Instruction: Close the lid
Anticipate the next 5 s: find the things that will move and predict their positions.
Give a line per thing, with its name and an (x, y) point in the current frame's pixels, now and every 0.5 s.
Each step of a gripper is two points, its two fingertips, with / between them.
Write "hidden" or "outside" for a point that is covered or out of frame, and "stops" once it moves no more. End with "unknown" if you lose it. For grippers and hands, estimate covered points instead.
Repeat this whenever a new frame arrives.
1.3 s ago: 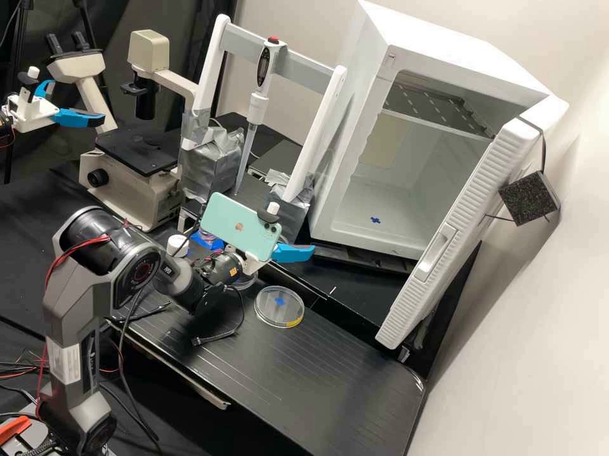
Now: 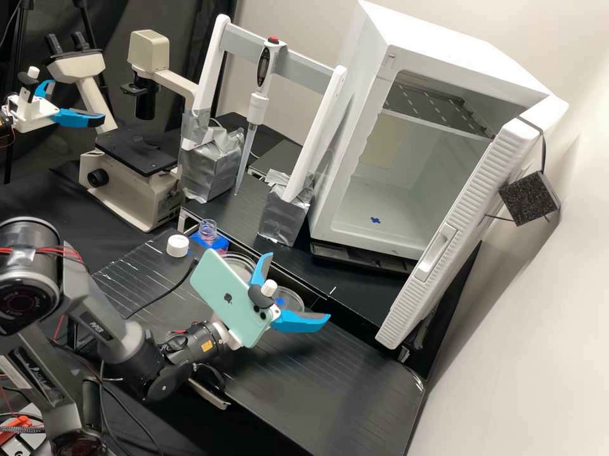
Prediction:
clear petri dish lid with blue mark: (280, 306) (280, 306) (280, 306) (280, 306) (282, 306) (284, 307) (286, 308) (287, 309) (287, 308) (286, 307) (275, 294)
robot's right gripper: (318, 324)/(268, 265) (307, 337)/(259, 279) (310, 342)/(261, 285) (310, 337)/(259, 284) (312, 339)/(263, 284) (313, 339)/(264, 285) (310, 327)/(274, 290) (310, 328)/(275, 290) (310, 329)/(275, 290) (310, 328)/(274, 290) (295, 307)/(254, 272)

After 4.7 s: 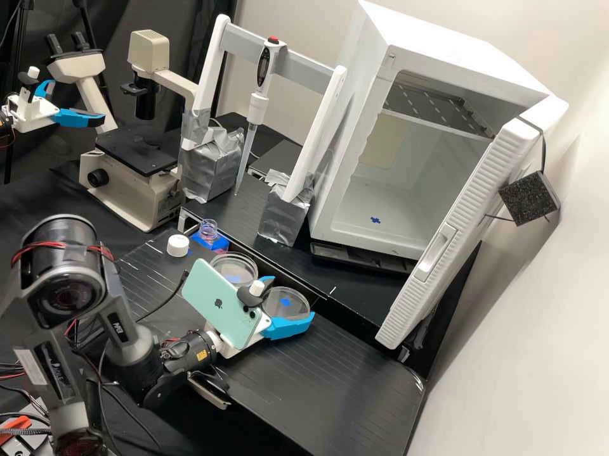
clear petri dish lid with blue mark: (285, 307) (268, 285) (226, 256) (238, 264) (240, 268) (241, 267) (237, 264) (235, 264) (236, 266) stops
robot's right gripper: (305, 320)/(266, 284) (291, 299)/(248, 265) (254, 259)/(204, 238) (263, 269)/(216, 246) (264, 276)/(217, 254) (269, 274)/(222, 247) (256, 261)/(209, 238) (257, 269)/(208, 248) (254, 271)/(206, 251) (263, 279)/(217, 256) (270, 290)/(207, 256)

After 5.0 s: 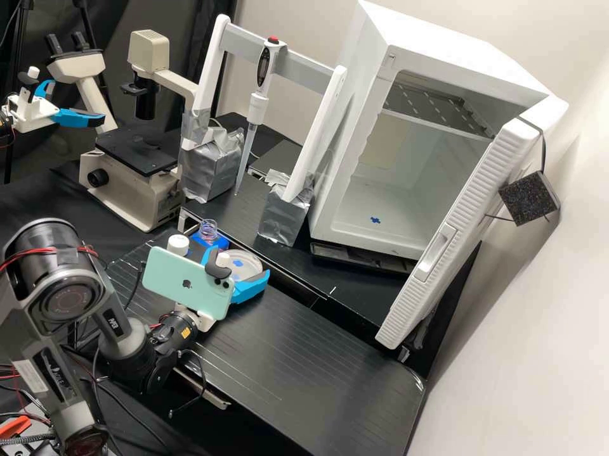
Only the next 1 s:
robot's right gripper: (270, 290)/(207, 256) (270, 277)/(203, 243) (272, 253)/(207, 211)

